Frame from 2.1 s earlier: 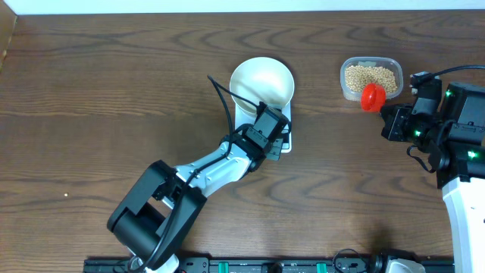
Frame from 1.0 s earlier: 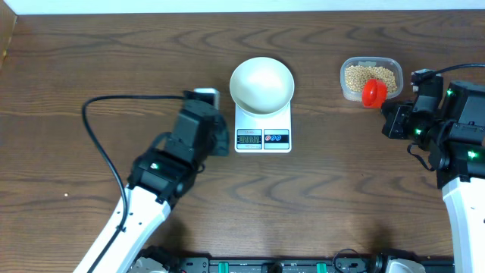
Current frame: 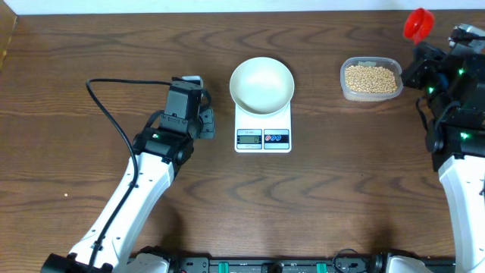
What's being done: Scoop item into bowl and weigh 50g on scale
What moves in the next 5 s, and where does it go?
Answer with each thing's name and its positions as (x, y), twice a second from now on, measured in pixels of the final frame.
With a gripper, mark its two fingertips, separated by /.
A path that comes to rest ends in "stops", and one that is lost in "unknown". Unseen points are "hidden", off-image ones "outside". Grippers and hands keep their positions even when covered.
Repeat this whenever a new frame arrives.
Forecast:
red measuring scoop: (418, 27) (450, 13) (439, 30) (436, 34) (434, 36) (432, 39) (432, 39) (432, 39) (431, 40) stops
robot's left gripper: (197, 112)/(199, 112) (206, 120)/(207, 121) (201, 128)/(234, 140) (202, 129)/(234, 141) (204, 121)/(236, 133) (214, 121)/(246, 145) (223, 140)/(249, 163) (225, 137)/(251, 160) (221, 141)/(247, 166) (218, 144)/(246, 167) (218, 145)/(246, 167)
robot's right gripper: (419, 46)/(419, 46) (448, 29)/(448, 29) (438, 44)/(438, 44) (436, 47)/(436, 47) (434, 48)/(434, 48) (432, 52)/(432, 52) stops

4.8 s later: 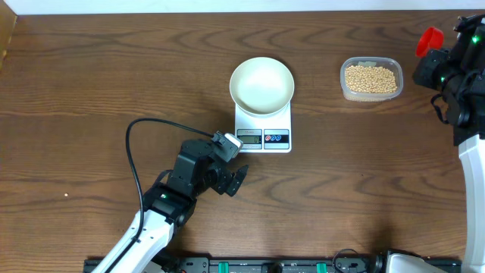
red measuring scoop: (430, 43) (430, 44) (430, 44) (430, 44) (430, 44) (427, 50) (425, 56) (423, 62) (411, 67) (394, 61) (397, 63)
robot's right gripper: (431, 55)/(431, 55) (430, 55)/(430, 55) (430, 55)/(430, 55) (430, 55)/(430, 55) (430, 55)/(430, 55) (430, 55)/(430, 55) (426, 67)/(426, 67) (423, 74)/(423, 74) (415, 73)/(415, 73) (396, 62)/(396, 62) (400, 71)/(400, 71)

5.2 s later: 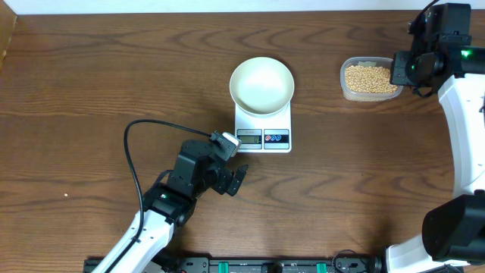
red measuring scoop: (402, 68) (399, 70) (395, 74) (393, 76) (393, 77) (392, 77) (388, 80) (381, 81) stops
robot's right gripper: (403, 71)/(403, 71) (403, 66)/(403, 66) (396, 74)/(396, 74) (398, 77)/(398, 77) (399, 77)/(399, 77) (399, 75)/(399, 75) (391, 81)/(391, 81) (375, 82)/(375, 82) (376, 81)/(376, 81) (385, 81)/(385, 81) (381, 85)/(381, 85)

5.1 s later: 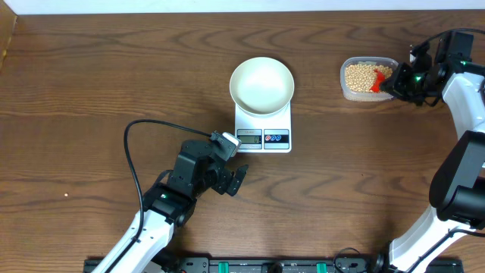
red measuring scoop: (377, 82) (378, 82) (379, 81) (385, 78) (387, 74) (378, 72) (368, 70) (326, 66) (295, 67) (278, 74) (269, 82)
robot's right gripper: (381, 85)/(381, 85) (380, 84)/(380, 84) (388, 84)/(388, 84) (398, 82)/(398, 82) (403, 79)/(403, 79) (402, 79)/(402, 79) (382, 76)/(382, 76) (342, 70)/(342, 70) (315, 73)/(315, 73) (297, 78)/(297, 78) (290, 82)/(290, 82)

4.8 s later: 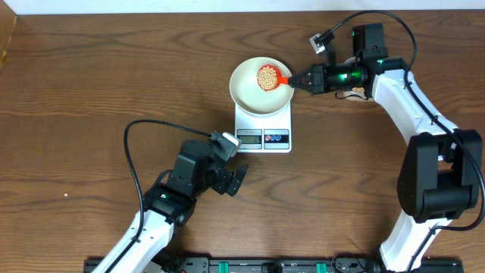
red measuring scoop: (273, 78) (263, 88) (263, 86) (264, 76) (265, 66) (312, 46) (369, 52) (377, 71) (371, 77) (367, 78) (377, 75)
robot's right gripper: (291, 81)/(291, 81) (277, 91)/(277, 91) (274, 89)/(274, 89) (277, 78)/(277, 78) (276, 75)/(276, 75) (329, 49)/(329, 49) (380, 63)/(380, 63) (383, 76)/(383, 76) (372, 82)/(372, 82) (369, 82)/(369, 82) (390, 80)/(390, 80)

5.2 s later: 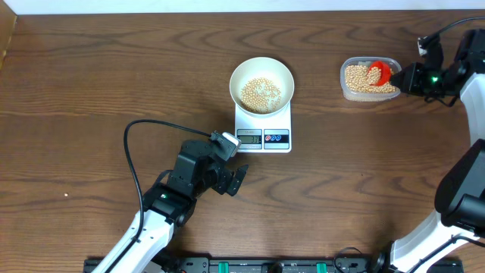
red measuring scoop: (380, 74) (374, 69) (368, 64) (361, 58) (315, 51) (280, 61) (271, 74) (271, 77) (271, 80) (272, 78) (274, 76)
robot's right gripper: (392, 79)/(392, 79) (399, 77)/(399, 77) (401, 72)/(401, 72) (378, 67)/(378, 67) (329, 56)/(329, 56) (298, 66)/(298, 66) (290, 79)/(290, 79) (289, 81)/(289, 81) stops

